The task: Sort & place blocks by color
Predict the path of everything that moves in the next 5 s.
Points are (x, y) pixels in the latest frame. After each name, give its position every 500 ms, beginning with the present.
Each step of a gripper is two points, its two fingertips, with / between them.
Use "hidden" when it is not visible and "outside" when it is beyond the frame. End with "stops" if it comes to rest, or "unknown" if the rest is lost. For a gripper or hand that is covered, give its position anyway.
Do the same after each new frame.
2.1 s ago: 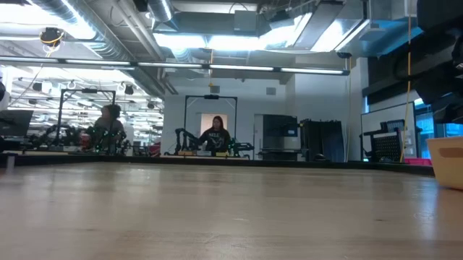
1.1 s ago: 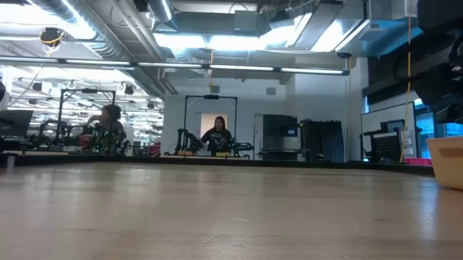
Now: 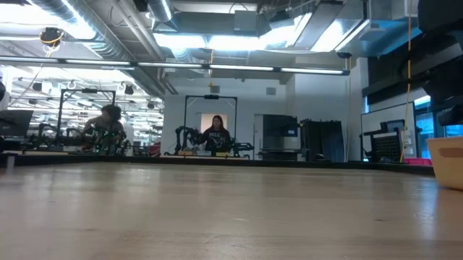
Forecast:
robot's right gripper: outside outside outside outside (362, 9)/(357, 36) outside outside outside stops

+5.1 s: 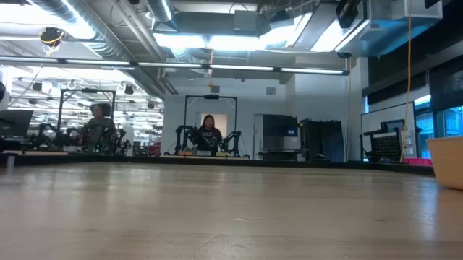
robot's left gripper: outside outside outside outside outside (161, 2)/outside (31, 6)/outside outside outside outside outside

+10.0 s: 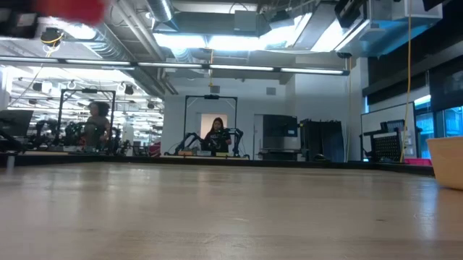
red block: (72, 6) hidden hidden hidden hidden (253, 1) (268, 3) (269, 2) hidden hidden hidden
robot's left gripper: (75, 23)/(84, 1) outside outside outside outside outside outside outside outside outside outside
robot's right gripper: outside outside outside outside outside/(296, 0) outside/(262, 11) outside/(259, 12) outside/(259, 2) outside outside outside

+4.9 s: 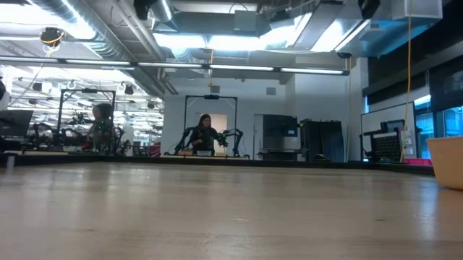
red block: hidden hidden (381, 8) hidden hidden hidden (454, 153) (457, 153) (459, 153) stops
robot's right gripper: outside outside outside outside outside outside outside (459, 24)/(443, 58) outside outside outside

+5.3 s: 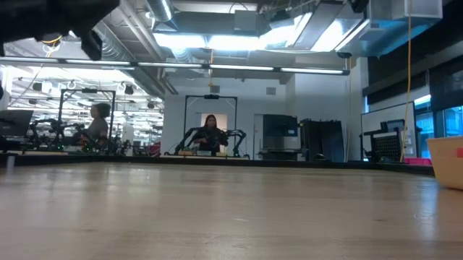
robot's left gripper: outside (113, 43)/(113, 43) (111, 61)/(111, 61) stops
robot's right gripper: outside outside outside outside outside outside (378, 18)/(378, 18) (366, 54)/(366, 54) (369, 62)/(368, 63) stops

